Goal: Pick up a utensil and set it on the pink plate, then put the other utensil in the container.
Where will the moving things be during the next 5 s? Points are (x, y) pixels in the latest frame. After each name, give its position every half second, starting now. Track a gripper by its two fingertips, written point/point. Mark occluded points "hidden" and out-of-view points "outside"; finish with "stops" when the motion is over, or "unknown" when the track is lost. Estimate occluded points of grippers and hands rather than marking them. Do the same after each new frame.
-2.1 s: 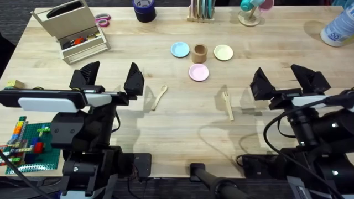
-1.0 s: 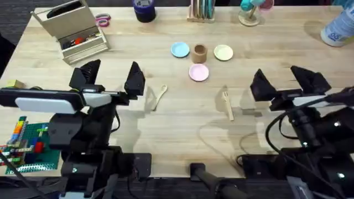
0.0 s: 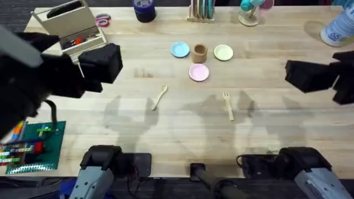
robot's left gripper: (59, 37)/(108, 43) (80, 40)/(121, 48) (90, 39)/(128, 47) (111, 55)/(143, 62) (130, 71)/(158, 78) (146, 85)/(171, 91) (151, 90)/(174, 95) (151, 91)/(174, 96) (153, 91)/(168, 95) (161, 94)/(165, 95) (164, 94)/(164, 94)
robot's right gripper: (292, 60)/(335, 54) (286, 50)/(326, 44) (285, 46)/(325, 40) stops

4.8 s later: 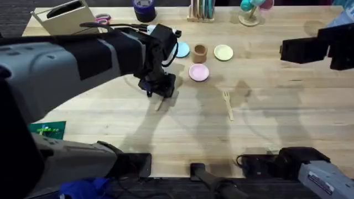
wooden spoon: (163, 98) (166, 96) (181, 76) (193, 64) (199, 66) (200, 68) (200, 70) stops
robot's left gripper: (164, 94)/(164, 94) (164, 95)/(164, 95) (182, 62)/(182, 62) (200, 62)/(200, 62) (203, 64)/(203, 64) (203, 66)/(204, 66) (201, 68)/(204, 70) (198, 68)/(205, 72) (191, 54)/(212, 66) (179, 44)/(205, 59) (152, 44)/(182, 58)

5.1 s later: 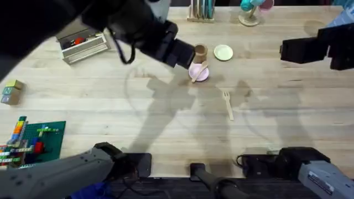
robot's left gripper: (148, 45)/(179, 59) (136, 51)/(170, 66) (135, 62)/(167, 77) (149, 63)/(178, 80) (151, 56)/(179, 76) (160, 54)/(185, 76) stops
robot's right gripper: (285, 46)/(325, 40) (285, 46)/(325, 40) (285, 46)/(325, 40) (285, 46)/(325, 40) (280, 51)/(317, 49) (262, 63)/(293, 67) (235, 82)/(263, 82) (219, 96)/(245, 93) (215, 105)/(240, 102) (217, 104)/(241, 102) (224, 104)/(237, 103)

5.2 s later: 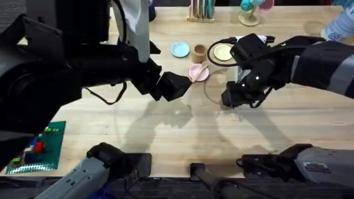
wooden fork: (228, 105) (227, 88) (226, 68) (227, 43) (225, 19) (212, 26) (205, 29) (202, 34) (200, 40) (198, 44) (194, 44)
robot's right gripper: (229, 104)/(232, 104) (232, 102)/(232, 102) (225, 73)/(225, 73) (230, 39)/(231, 39) (225, 13)/(225, 13) (216, 22)/(216, 22) (207, 29)/(207, 29) (203, 33)/(203, 33) (199, 42)/(199, 42) (197, 46)/(200, 44) (190, 45)/(205, 35)

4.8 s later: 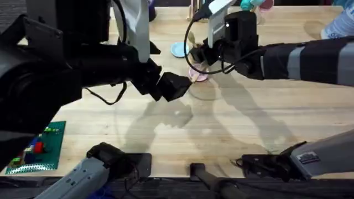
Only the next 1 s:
robot's right gripper: (194, 47)/(203, 41) (189, 37)/(210, 21) (202, 47)/(225, 30)

